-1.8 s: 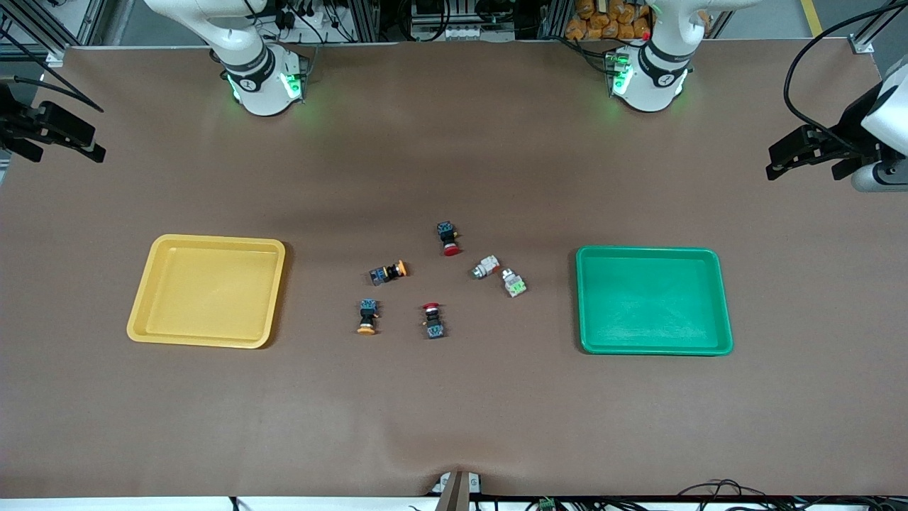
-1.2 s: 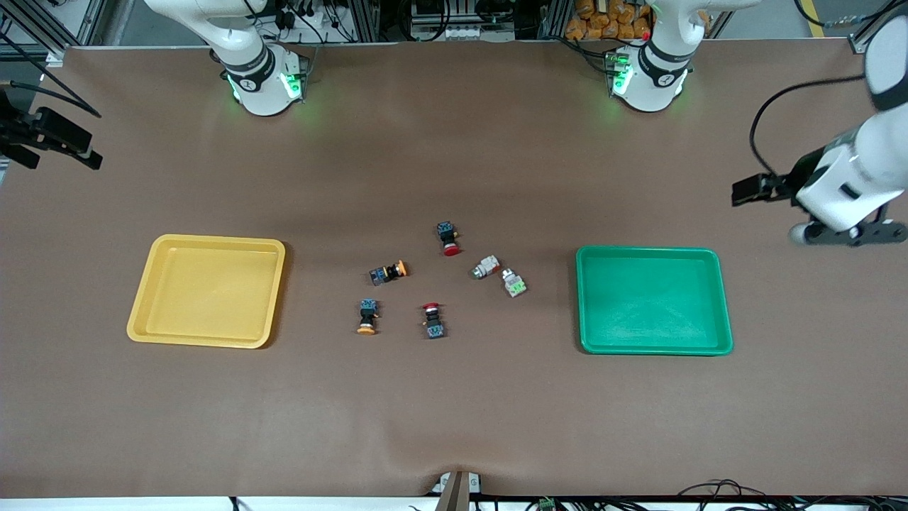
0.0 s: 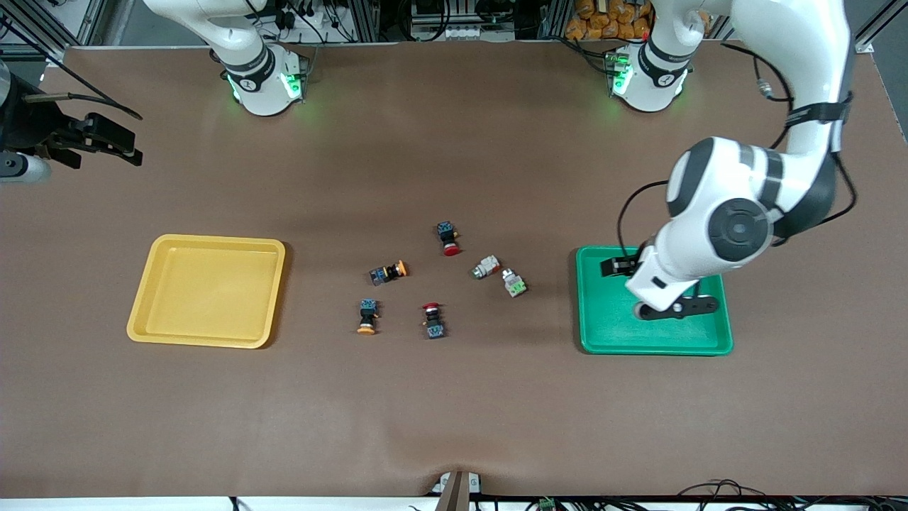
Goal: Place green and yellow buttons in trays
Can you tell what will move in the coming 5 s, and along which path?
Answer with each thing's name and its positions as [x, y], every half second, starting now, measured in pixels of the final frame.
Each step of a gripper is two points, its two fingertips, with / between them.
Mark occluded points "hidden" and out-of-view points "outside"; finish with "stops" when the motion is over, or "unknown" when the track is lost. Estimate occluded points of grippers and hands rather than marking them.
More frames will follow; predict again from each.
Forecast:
green and white button: [514, 282] [514, 282] [514, 282] hidden [514, 282] [534, 282] [582, 286] [610, 288] hidden hidden hidden
robot's left gripper: [612, 273]/[657, 267] [574, 294]/[616, 287] [527, 302]/[564, 290] [502, 303]/[535, 288] [500, 298]/[529, 285] [523, 296]/[538, 290] [574, 301]/[590, 297] [602, 303]/[619, 300] [603, 303]/[622, 299] [595, 304]/[632, 297] [591, 305]/[629, 299]
robot's right gripper: [83, 163]/[139, 160] [79, 165]/[135, 163] [131, 185]/[184, 179] [135, 197]/[187, 192] [133, 213]/[184, 210] [166, 219]/[215, 213] [204, 247]/[250, 239] [271, 286]/[313, 277] [301, 285]/[339, 286] [331, 272]/[365, 289] [366, 264]/[393, 288]

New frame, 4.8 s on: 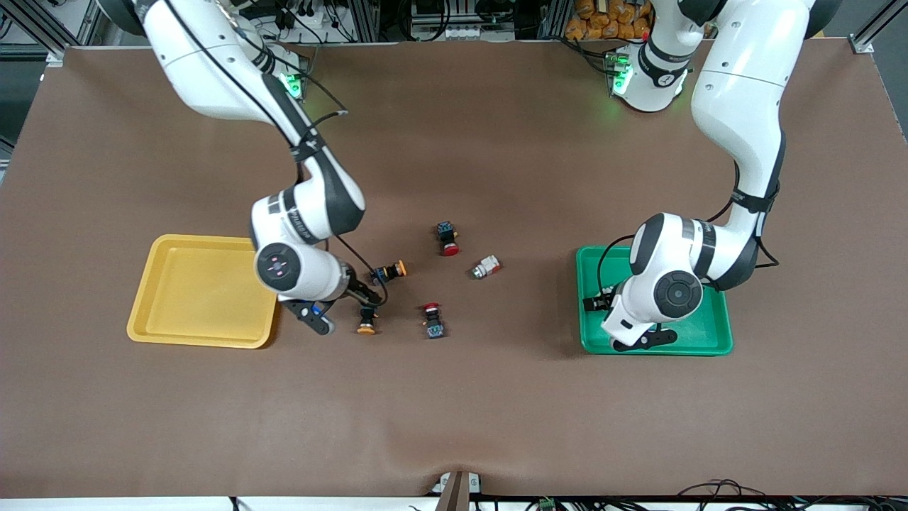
yellow-capped black button: [389, 273] [389, 273] [389, 273] [385, 273] [328, 275] [251, 275] [241, 275] [233, 274] stops
robot's left gripper: [593, 305]/[631, 298] [579, 303]/[617, 295] [562, 297]/[600, 287] [545, 290]/[582, 280] [526, 281]/[565, 274] [490, 256]/[529, 256] [478, 260]/[515, 262] [471, 257]/[507, 260] [475, 264]/[509, 269] [481, 267]/[501, 270] [504, 278]/[518, 280]
robot's right gripper: [345, 272]/[375, 295] [366, 261]/[392, 286] [373, 260]/[395, 281] [384, 271]/[393, 280] [329, 279]/[341, 286] [255, 277]/[268, 281] [189, 274]/[201, 274] [164, 274]/[189, 269] [218, 293]/[252, 279] [269, 311]/[304, 304] [332, 315]/[367, 316]

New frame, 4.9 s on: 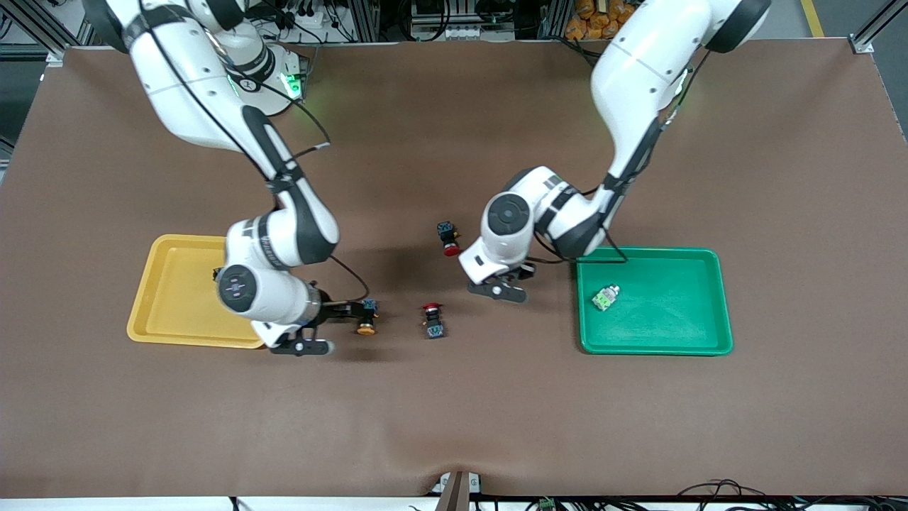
yellow-capped black button: [367, 317] [367, 317] [365, 317] [303, 314] [200, 304] [210, 302] stops
robot's left gripper: [493, 274]/[506, 277] [563, 286]/[578, 288] [644, 304]/[658, 307] [644, 306]/[660, 309] [639, 308]/[678, 316] [653, 317]/[696, 325] [664, 305]/[711, 311] [676, 269]/[728, 276] [721, 198]/[778, 201] [757, 157]/[817, 158] [778, 155]/[841, 154]
robot's right gripper: [321, 314]/[357, 313] [353, 312]/[388, 313] [360, 318]/[376, 318] [305, 319]/[320, 320] [181, 305]/[195, 302] [159, 300]/[187, 292] [145, 302]/[183, 290] [147, 277]/[187, 266] [122, 227]/[169, 220] [72, 189]/[125, 182] [51, 170]/[106, 167]

